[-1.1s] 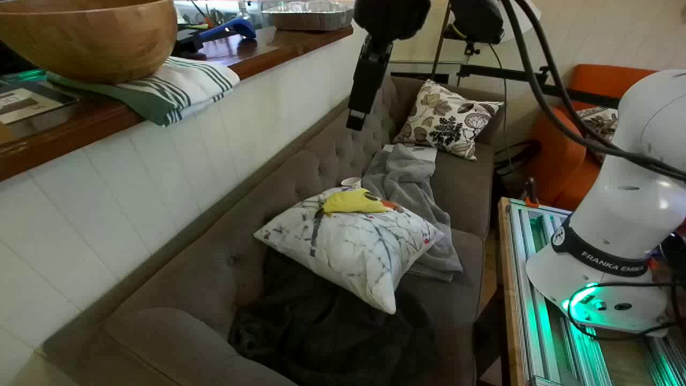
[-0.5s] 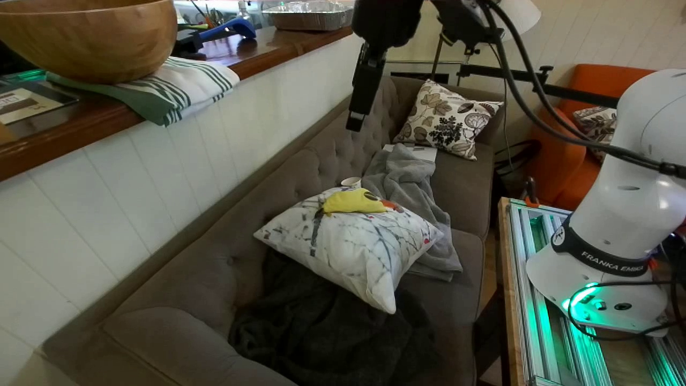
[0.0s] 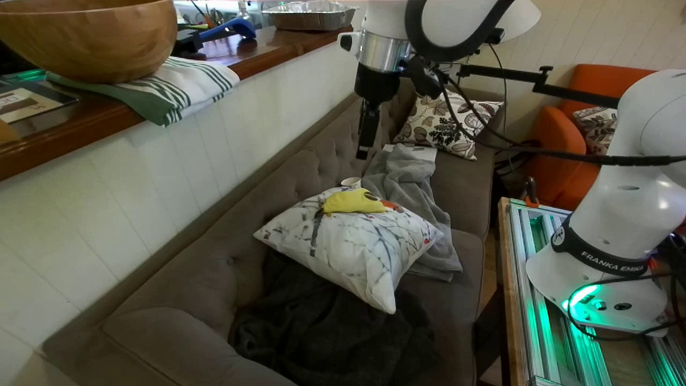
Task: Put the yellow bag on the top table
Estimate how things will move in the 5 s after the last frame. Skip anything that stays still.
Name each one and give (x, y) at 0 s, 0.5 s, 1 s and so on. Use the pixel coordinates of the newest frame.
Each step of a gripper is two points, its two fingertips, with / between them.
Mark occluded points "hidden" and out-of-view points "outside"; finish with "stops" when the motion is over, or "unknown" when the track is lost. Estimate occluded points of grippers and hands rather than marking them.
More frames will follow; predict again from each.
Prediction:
yellow bag: (354, 202) (354, 202) (354, 202) (354, 202) (354, 202) (354, 202) (353, 201) (353, 199) (350, 190) (345, 172) (339, 153)
gripper: (362, 134)/(361, 156) (362, 141)/(361, 163) (362, 147)/(359, 167) (358, 172)/(355, 191) (354, 179)/(351, 198) (348, 188)/(346, 207) (341, 198)/(340, 214) (341, 198)/(340, 205) (341, 188)/(340, 191) (332, 166)/(330, 167) (322, 123)/(320, 122)

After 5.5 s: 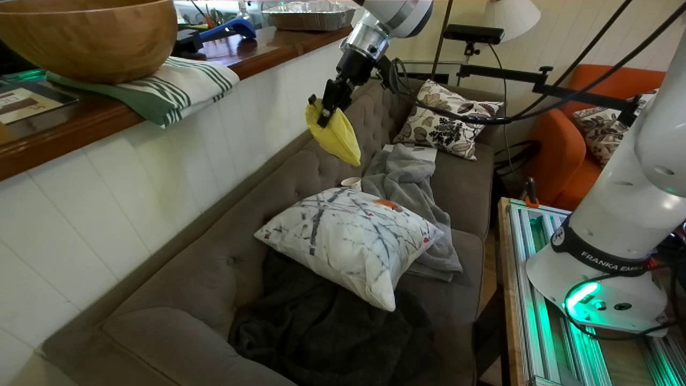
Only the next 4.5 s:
yellow bag: (333, 132) (304, 76) (277, 9) (270, 7) (257, 11) (252, 18) (250, 26) (249, 31) stops
gripper: (325, 128)/(323, 127) (296, 68)/(294, 66) outside outside outside (248, 8)/(245, 4) (255, 16)/(247, 8) (277, 7)/outside (279, 1)/outside (336, 20)/(315, 8)

